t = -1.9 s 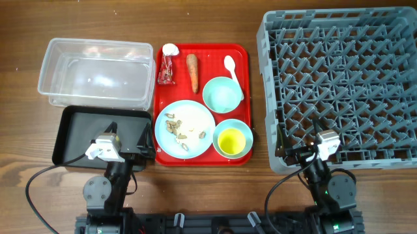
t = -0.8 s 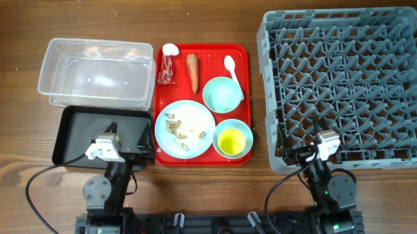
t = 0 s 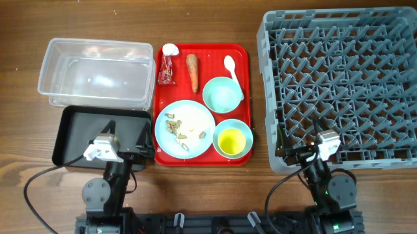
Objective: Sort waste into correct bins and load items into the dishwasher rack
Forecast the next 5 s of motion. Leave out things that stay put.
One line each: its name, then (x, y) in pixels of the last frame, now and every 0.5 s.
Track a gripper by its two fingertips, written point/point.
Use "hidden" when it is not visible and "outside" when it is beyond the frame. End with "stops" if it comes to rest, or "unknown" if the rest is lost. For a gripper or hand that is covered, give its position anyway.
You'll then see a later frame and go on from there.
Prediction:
yellow cup: (231, 141) (231, 141) (231, 141) (231, 141) (231, 141) (231, 141) (231, 141) (231, 141) (226, 121) (188, 69) (201, 76)
robot's left gripper: (114, 121)/(146, 123) (123, 118)/(154, 125) (119, 105)/(150, 106) (156, 87)/(178, 89) (168, 114)/(199, 111) (128, 113)/(154, 97) (174, 126)/(199, 124) (213, 138)/(226, 140) (216, 140)/(216, 140) (174, 77)/(174, 77) (197, 87)/(197, 87)
robot's right gripper: (279, 125)/(312, 117) (286, 121)/(320, 111) (276, 83)/(312, 77) (248, 88)/(273, 83) (243, 119)/(261, 118) (238, 139)/(255, 137) (259, 96)/(276, 99) (283, 91)/(300, 96) (283, 90)/(300, 95) (248, 68)/(255, 62) (228, 88)/(220, 69)

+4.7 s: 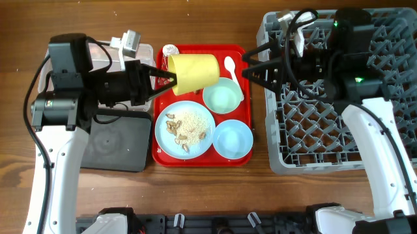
yellow cup: (194, 73) (207, 78) (232, 70) (275, 42) (318, 82) (310, 89) (306, 95) stops
robot's left gripper: (180, 79)/(180, 79) (200, 87)/(200, 87) (198, 86)/(203, 83) (180, 83)/(187, 73) (178, 81)/(185, 71) (178, 81)/(185, 71) (178, 84)/(185, 73) (191, 91)/(208, 83) (190, 91)/(208, 82) (175, 111)/(202, 105) (208, 134)/(227, 135)
robot's right gripper: (242, 74)/(241, 58) (221, 94)/(214, 78) (221, 93)/(214, 78) (282, 47)/(286, 46) (322, 88)/(340, 98) (299, 85)/(317, 92) (307, 60)/(335, 68) (297, 99)/(297, 99) (312, 87)/(312, 87) (301, 66)/(320, 72) (282, 76)/(301, 80)

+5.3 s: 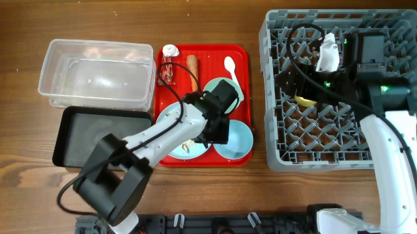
light blue bowl: (233, 139) (232, 122) (228, 98) (235, 94) (350, 58) hidden hidden hidden (395, 67) (382, 67) (369, 68)
robot's left gripper: (209, 140)/(223, 141) (212, 125)/(212, 125) (208, 102)/(208, 102) (209, 101)/(218, 100) (162, 91)/(195, 81) (154, 91)/(188, 80) (153, 97)/(186, 86) (152, 98)/(186, 87) stops
robot's right gripper: (277, 79)/(296, 84) (276, 80)/(295, 85) (246, 94)/(262, 94) (254, 94)/(255, 94) (390, 72)/(390, 73) outside outside outside (401, 69)/(404, 70) (360, 60)/(373, 59) (262, 57)/(279, 54)

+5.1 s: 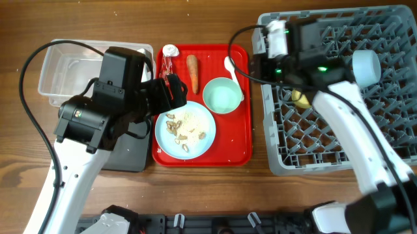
mint green bowl: (222, 95) (222, 97) (286, 53) (355, 26) (368, 26) (355, 29) (342, 36) (337, 43) (332, 51) (328, 57) hidden
white plastic spoon: (234, 77) (234, 77) (234, 77) (234, 77) (234, 77) (234, 77) (234, 78) (234, 79) (234, 80) (241, 78) (270, 64)
robot's left gripper: (152, 100)/(186, 89) (152, 100)/(186, 89) (152, 100)/(186, 89) (152, 100)/(186, 89) (152, 100)/(186, 89) (155, 100)/(188, 88) (157, 100)/(191, 89) (130, 93)/(165, 84) stops
robot's right gripper: (247, 66)/(262, 63) (231, 95)/(241, 94) (278, 49)/(278, 49) (388, 40)/(388, 40) (387, 26)/(387, 26) (357, 29)/(360, 29) (320, 17)/(341, 14) (233, 57)/(249, 52) (224, 79)/(239, 75) (237, 87)/(237, 87) (277, 45)/(278, 45)

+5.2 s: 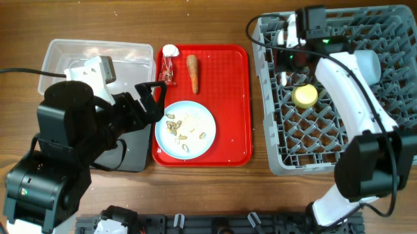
white plastic spoon: (282, 58) (271, 72) stops
carrot: (193, 73) (193, 73) (193, 73) (193, 73) (193, 73) (193, 73) (193, 73) (193, 73) (193, 73) (192, 73) (170, 96)
robot's left gripper: (130, 94)/(164, 84) (130, 95)/(164, 84) (129, 95)/(164, 84) (129, 95)/(164, 84) (129, 95)/(164, 84) (129, 95)/(164, 84) (144, 66)/(176, 57) (178, 71)/(207, 61) (188, 64)/(209, 58) (191, 67)/(199, 66) (172, 77)/(179, 75)
robot's right gripper: (279, 62)/(281, 62) (263, 63)/(290, 60) (279, 92)/(315, 79) (291, 124)/(331, 108) (275, 132)/(308, 120) (276, 128)/(309, 116) stops

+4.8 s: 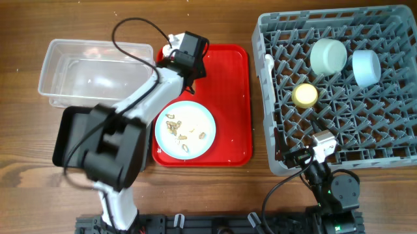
carrot: (192, 73) (137, 132) (123, 155) stops
crumpled white tissue: (171, 50) (171, 50) (171, 50) hidden hidden hidden hidden hidden (136, 88) hidden (136, 88)
robot's left gripper: (187, 68)/(193, 67) (125, 130)/(131, 125) (106, 151)/(112, 135) (164, 56)/(191, 51) (171, 53)/(192, 51) (168, 51)/(175, 50) (174, 55)/(174, 55) (135, 58)/(156, 46) (161, 74)/(176, 73) (175, 60)/(175, 60) (132, 72)/(148, 61)

